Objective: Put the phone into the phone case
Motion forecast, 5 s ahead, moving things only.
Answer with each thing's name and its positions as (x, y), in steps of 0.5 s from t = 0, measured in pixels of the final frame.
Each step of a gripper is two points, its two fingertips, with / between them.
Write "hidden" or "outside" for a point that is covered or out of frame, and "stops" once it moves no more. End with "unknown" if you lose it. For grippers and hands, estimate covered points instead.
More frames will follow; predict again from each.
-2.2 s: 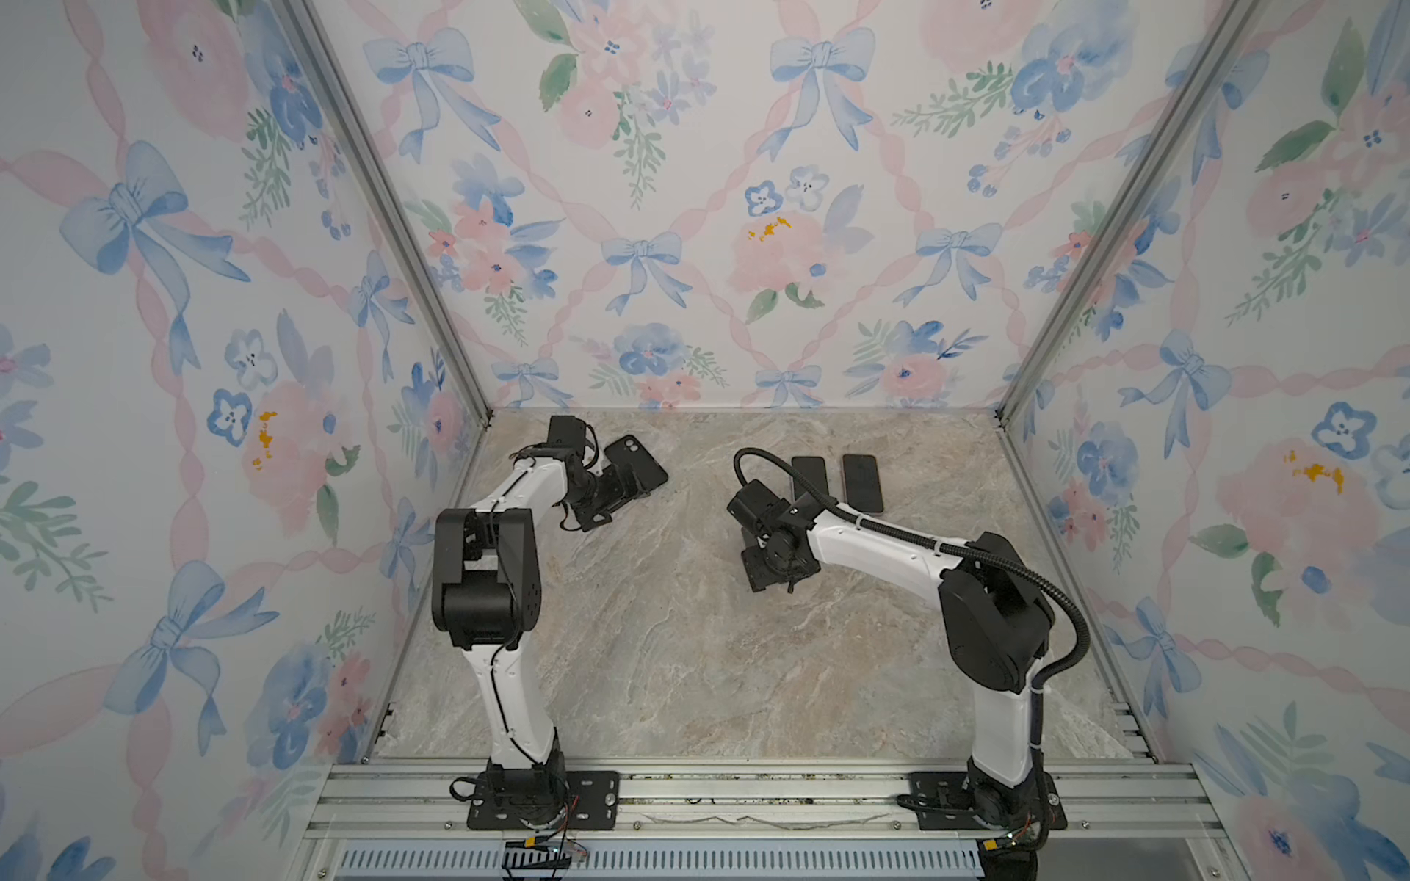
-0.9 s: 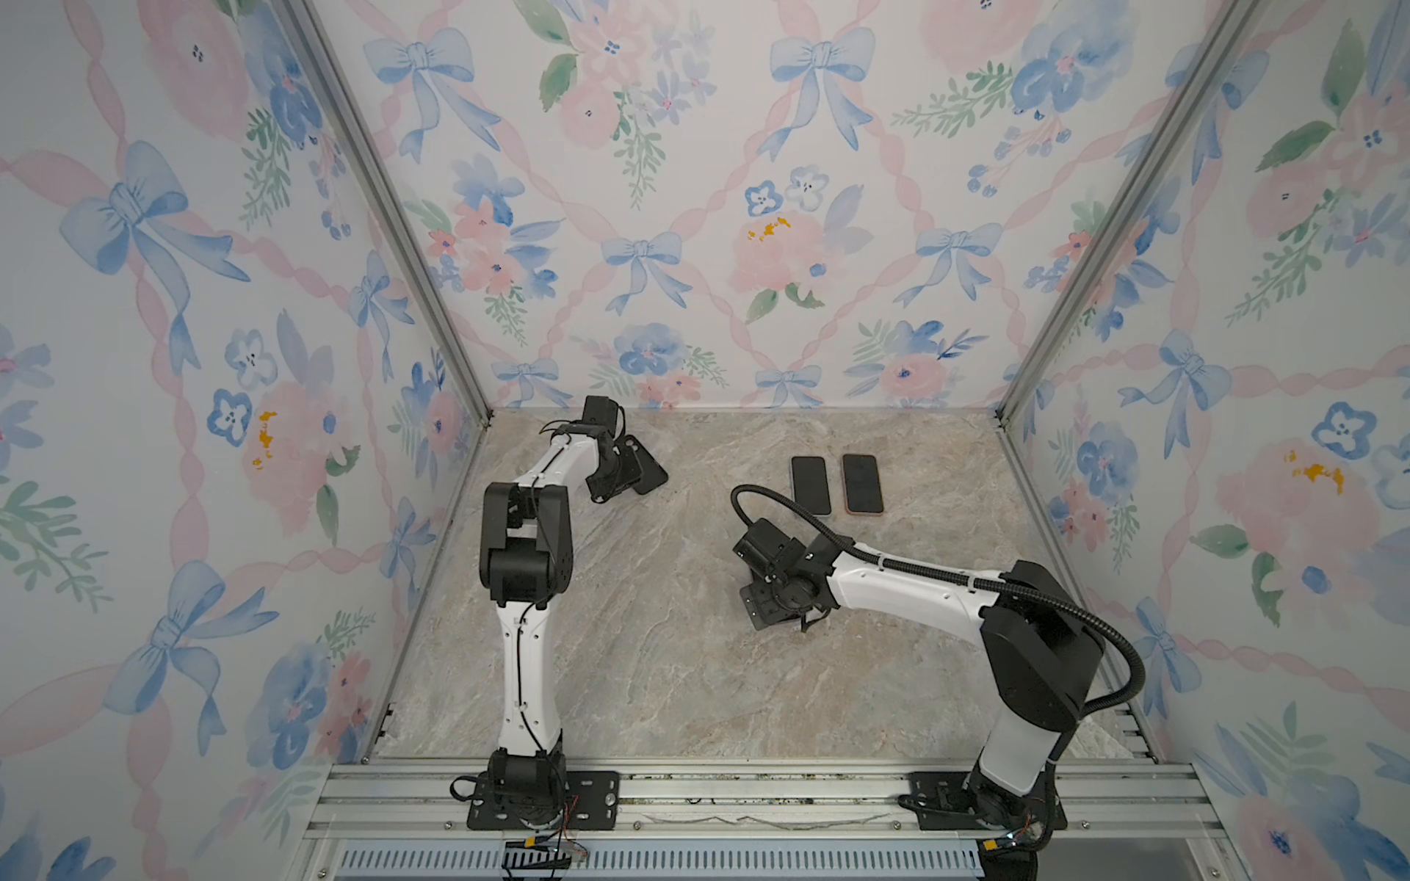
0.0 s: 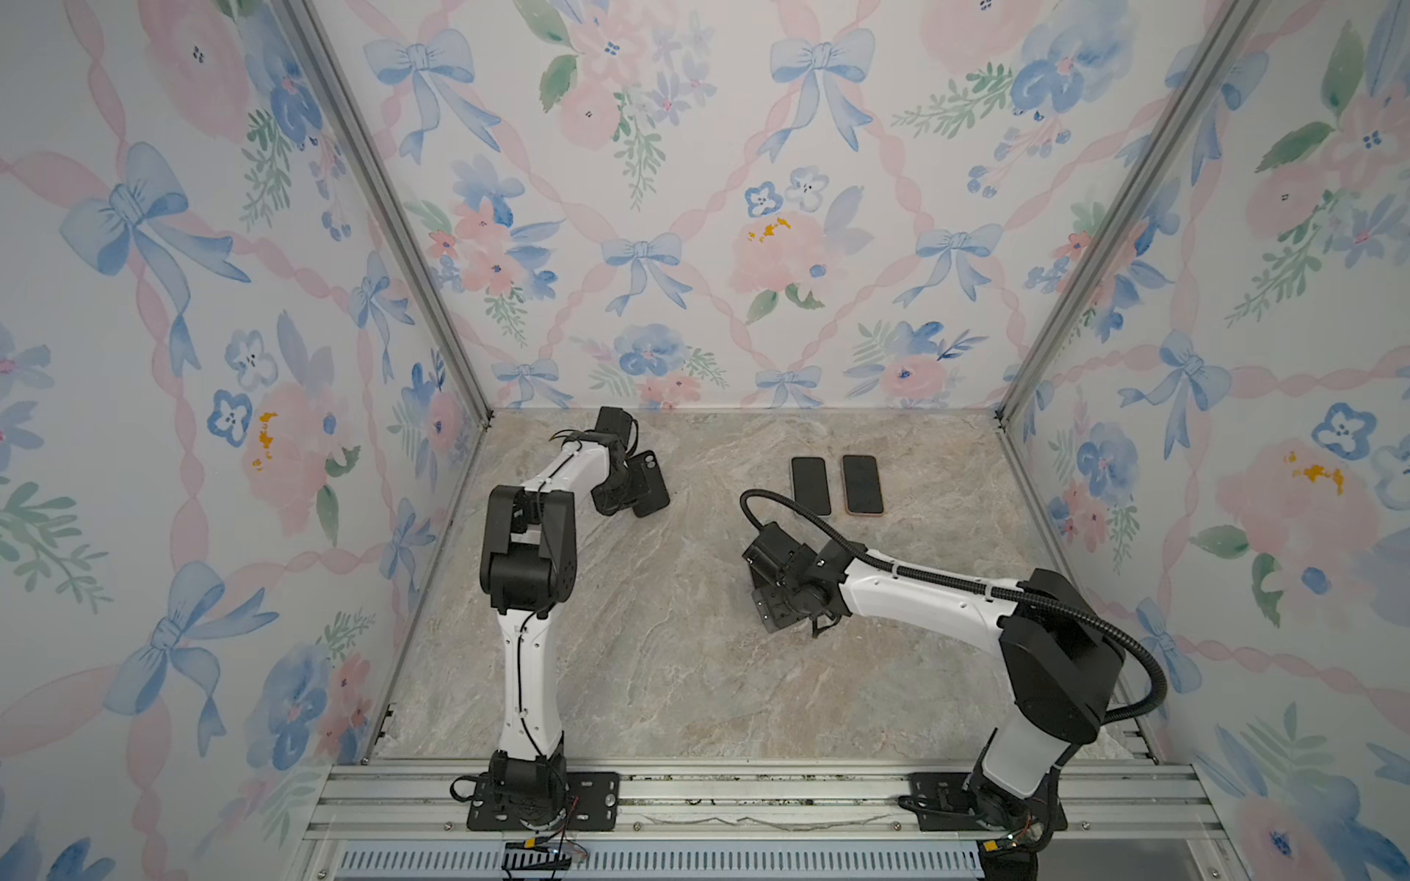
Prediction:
black phone case: (645, 482) (674, 540) (685, 568) (696, 597) stops
robot's left gripper: (633, 503)/(634, 502) (656, 560)/(657, 559) (671, 614)/(674, 613) (683, 618)/(698, 615) (688, 582)/(713, 576) (706, 563)/(728, 556) (731, 557)/(751, 549) (746, 558)/(761, 548) (755, 559)/(761, 553) stops

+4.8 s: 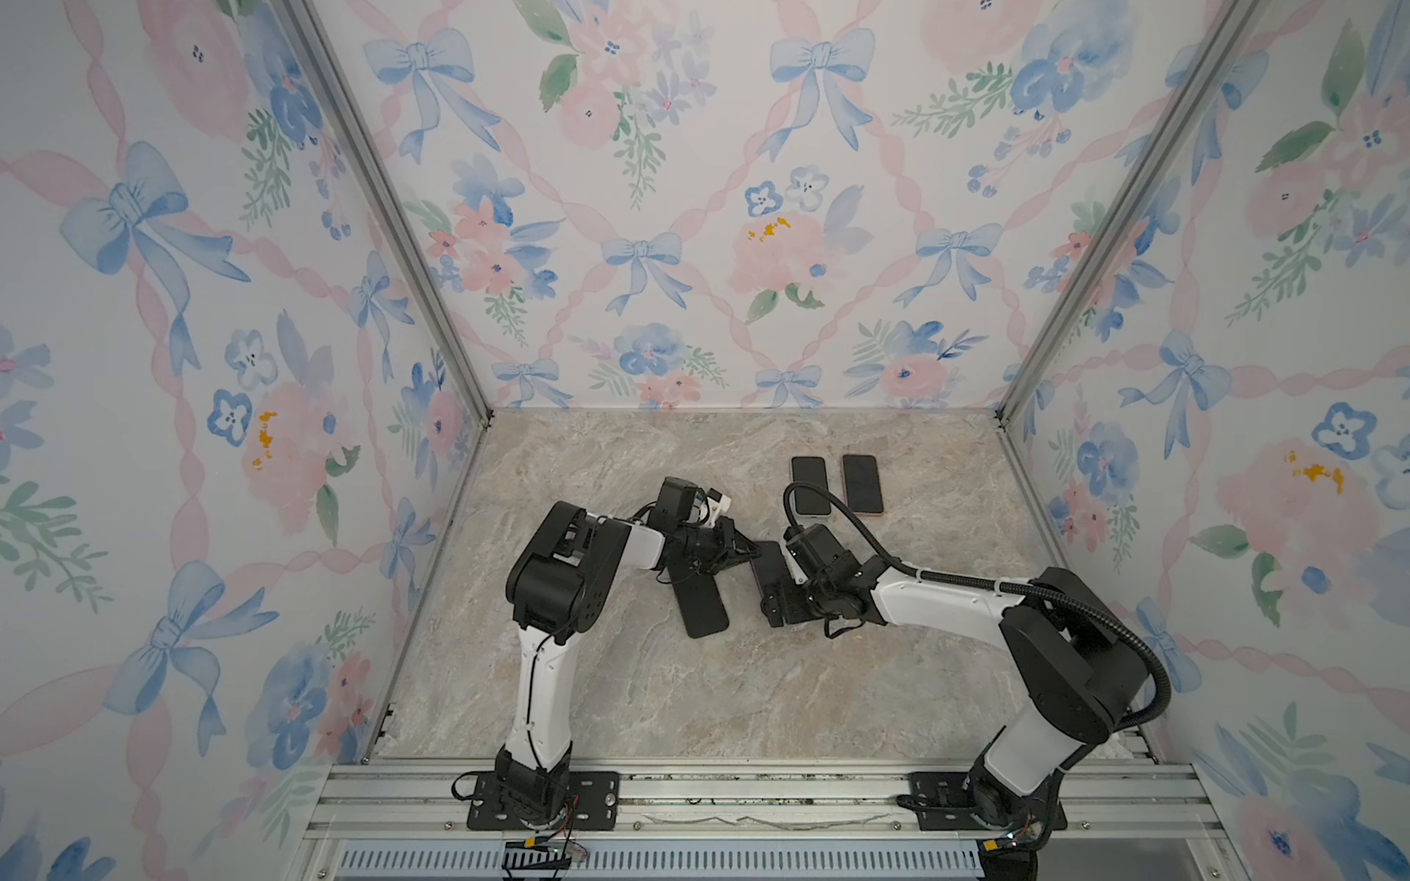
dark smartphone: (778, 579) (777, 573) (776, 565) (779, 547) (783, 541) (787, 540) (789, 541) (792, 546) (785, 559) (764, 570) (754, 573)
robot's left gripper: (759, 556)/(761, 554) (756, 557)/(757, 555) (753, 545)/(754, 544) (752, 530)/(752, 528) (761, 525)/(761, 523) (765, 525)/(765, 524) (765, 524)/(765, 522) (755, 529)/(755, 519) (695, 564)/(703, 544) (657, 618)/(676, 595) (660, 644)/(681, 618)
robot's right gripper: (764, 607)/(808, 599) (774, 562)/(816, 568) (801, 557)/(817, 586) (809, 559)/(811, 588) (814, 560)/(815, 580) (811, 559)/(811, 569) (811, 559)/(811, 563) (815, 557)/(815, 560) (814, 577)/(815, 579) (782, 586)/(783, 588) (775, 582)/(776, 584)

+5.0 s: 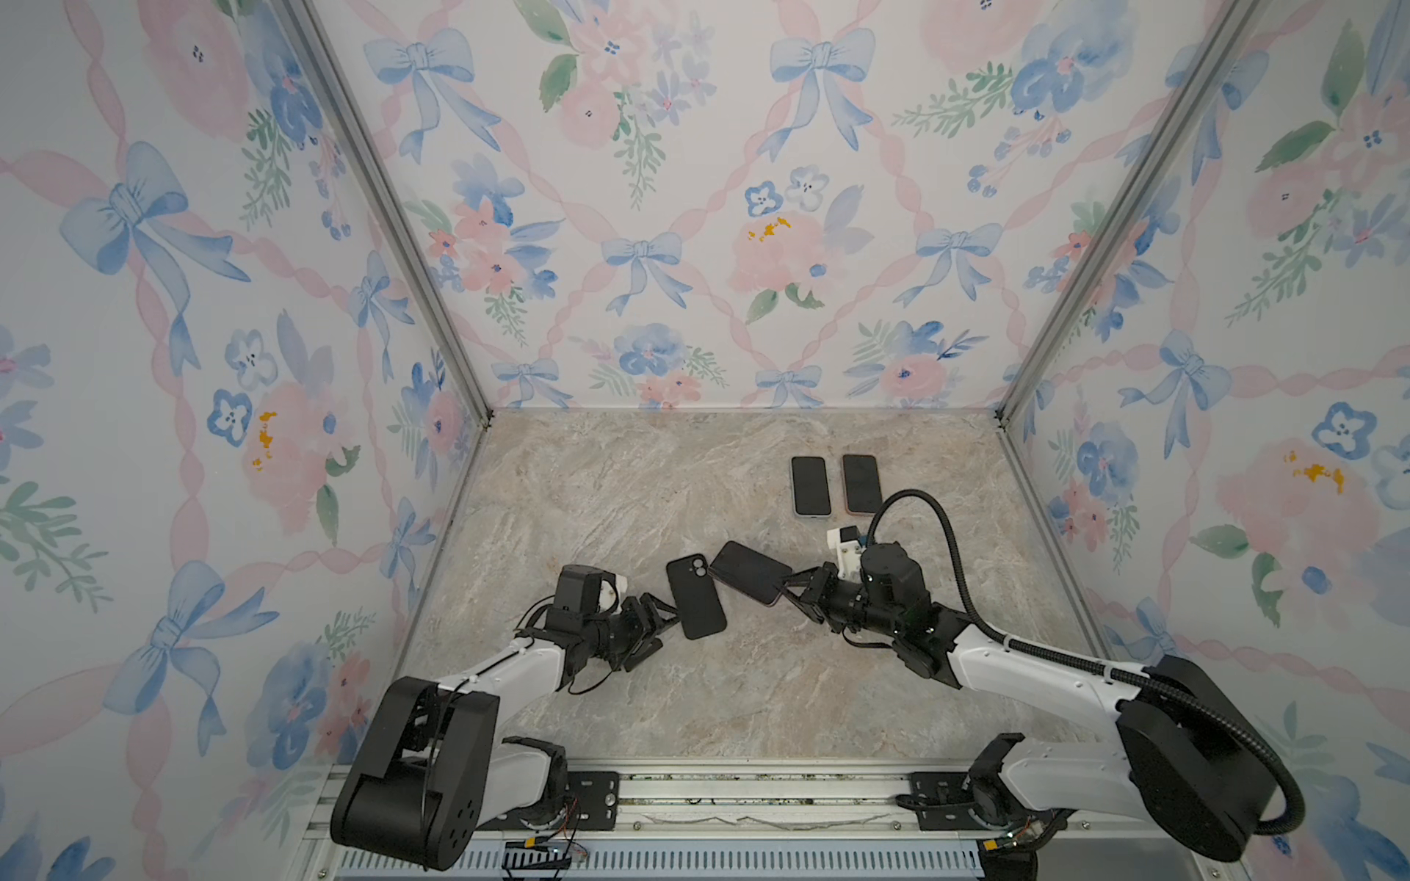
dark smartphone: (754, 573) (759, 577) (771, 574) (770, 571) (739, 566) (720, 563) (712, 568) (710, 570) (709, 572) stops
robot's left gripper: (662, 643)/(682, 617) (689, 643)/(710, 620) (711, 635)/(733, 613) (703, 615)/(726, 594) (657, 555)/(679, 534) (662, 558)/(684, 537) (669, 558)/(691, 539) (671, 559)/(693, 539) (674, 558)/(694, 540) (672, 559)/(693, 542) (672, 568)/(693, 553)
robot's right gripper: (775, 583)/(776, 585) (785, 588)/(786, 590) (797, 586)/(798, 588) (801, 583)/(802, 585) (759, 566)/(760, 568) (740, 567)/(741, 569) (740, 575)/(741, 577) (737, 574)/(738, 576) (736, 578)/(738, 580) stops

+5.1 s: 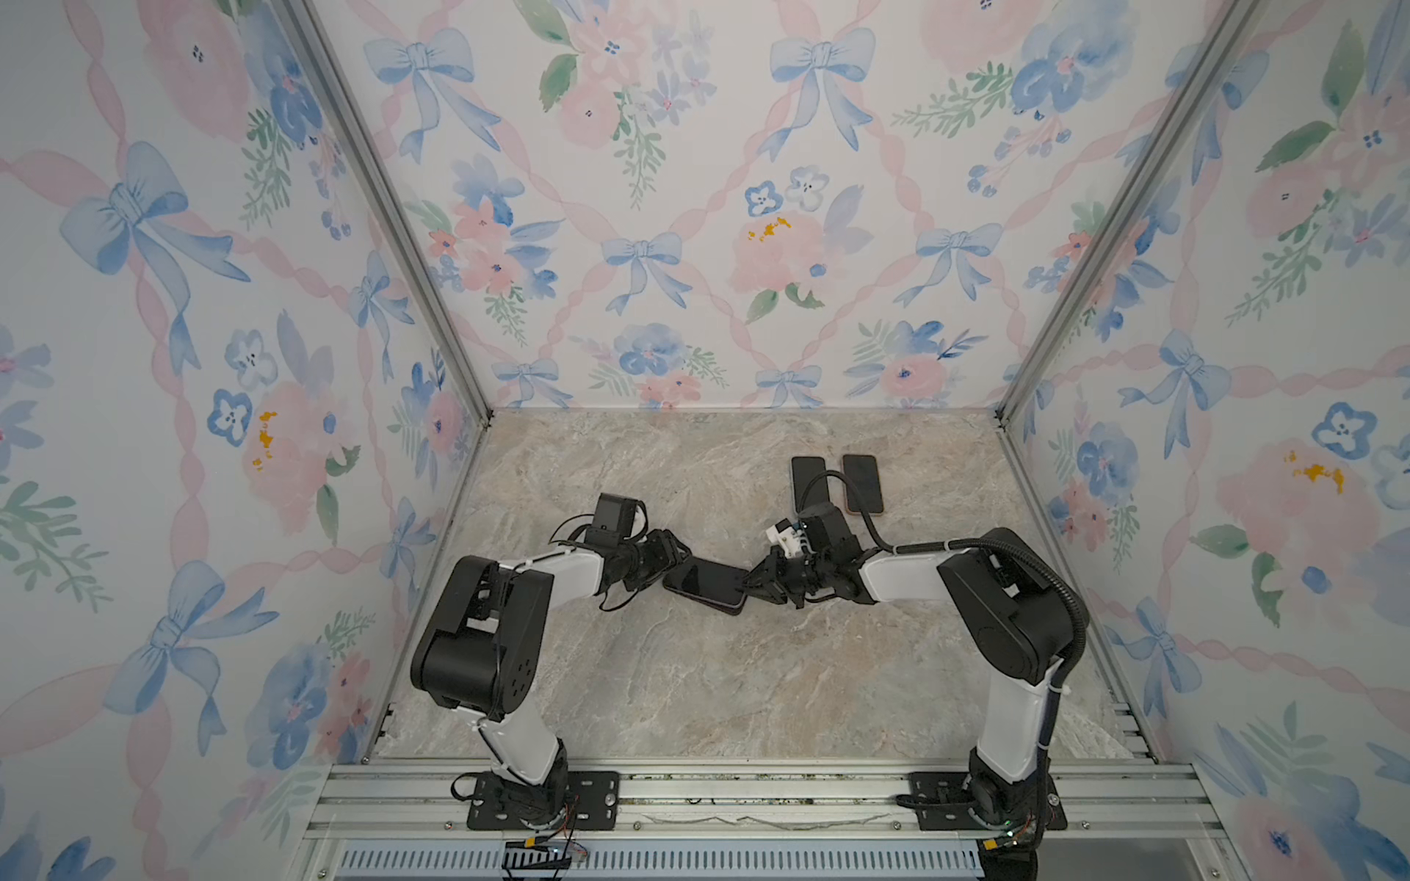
black phone case: (705, 586) (712, 599) (719, 603) (732, 608) (754, 614) stops
dark smartphone: (707, 584) (712, 596) (719, 601) (732, 606) (754, 612) stops
robot's left gripper: (671, 571)/(693, 556) (675, 598)/(697, 584) (676, 599)/(697, 586) (689, 616)/(709, 603) (696, 636)/(716, 622) (698, 631)/(718, 619) (707, 621)/(723, 612) stops
robot's right gripper: (737, 589)/(739, 591) (746, 600)/(748, 602) (746, 602)/(749, 603) (755, 599)/(767, 605) (761, 607)/(793, 612) (772, 605)/(810, 605) (794, 622)/(813, 619) stops

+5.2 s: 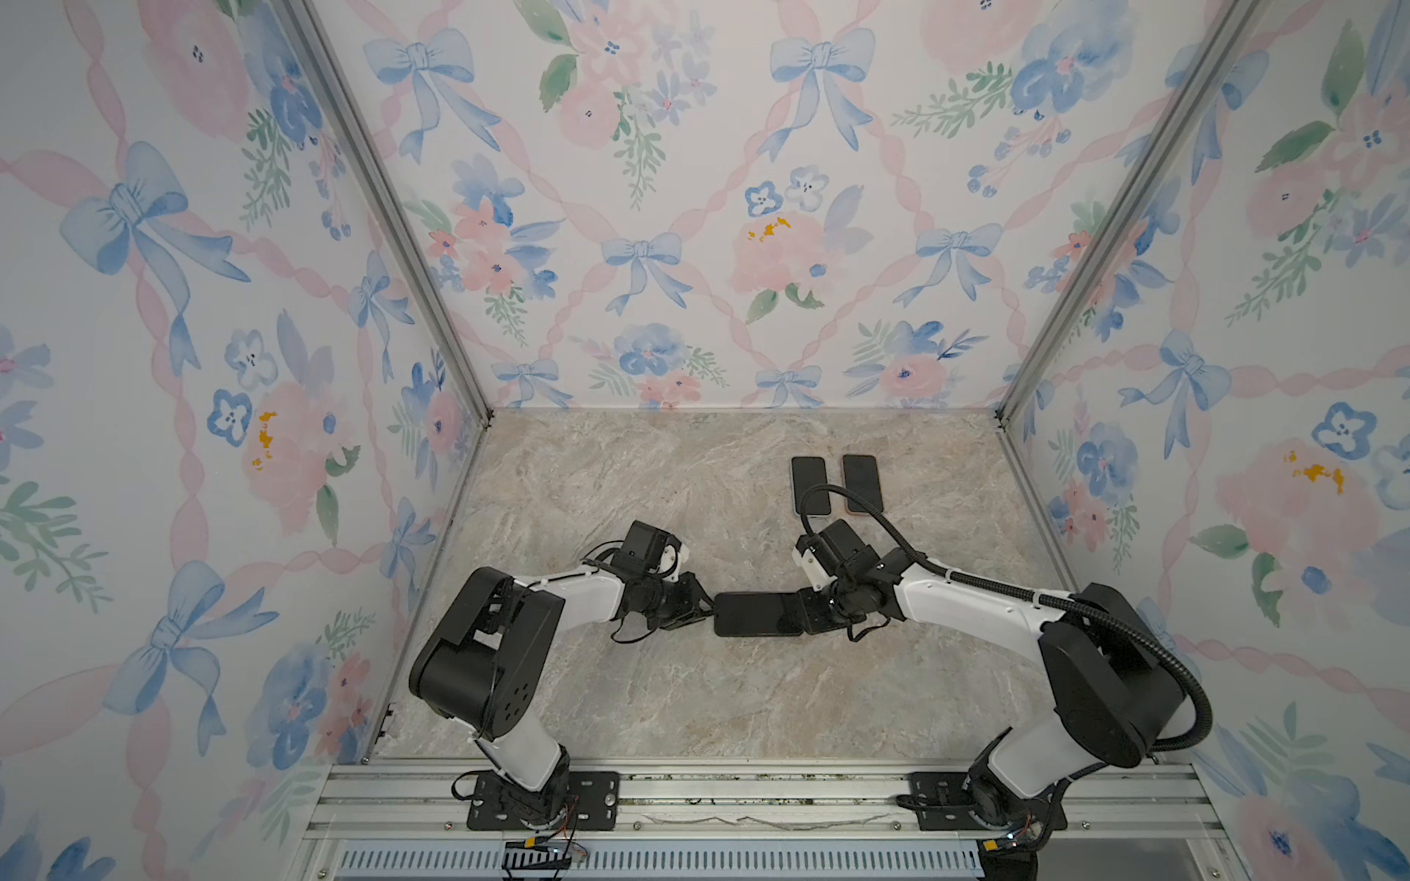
robot's left gripper: (706, 616)/(717, 612) (715, 615)/(723, 612) (716, 615)/(721, 613) (719, 614)/(720, 614) (724, 615)/(724, 614) (732, 638)/(750, 638) (730, 663)/(765, 659) (742, 659)/(775, 654) (744, 656)/(774, 651) (737, 647)/(764, 639) (745, 632)/(769, 624)
robot's right gripper: (795, 621)/(809, 618) (792, 610)/(805, 608) (787, 609)/(797, 609) (792, 608)/(803, 608) (798, 612)/(810, 611) (787, 595)/(804, 587) (772, 586)/(800, 568) (770, 591)/(801, 576) (770, 600)/(801, 587) (771, 605)/(799, 593) (782, 623)/(810, 613)

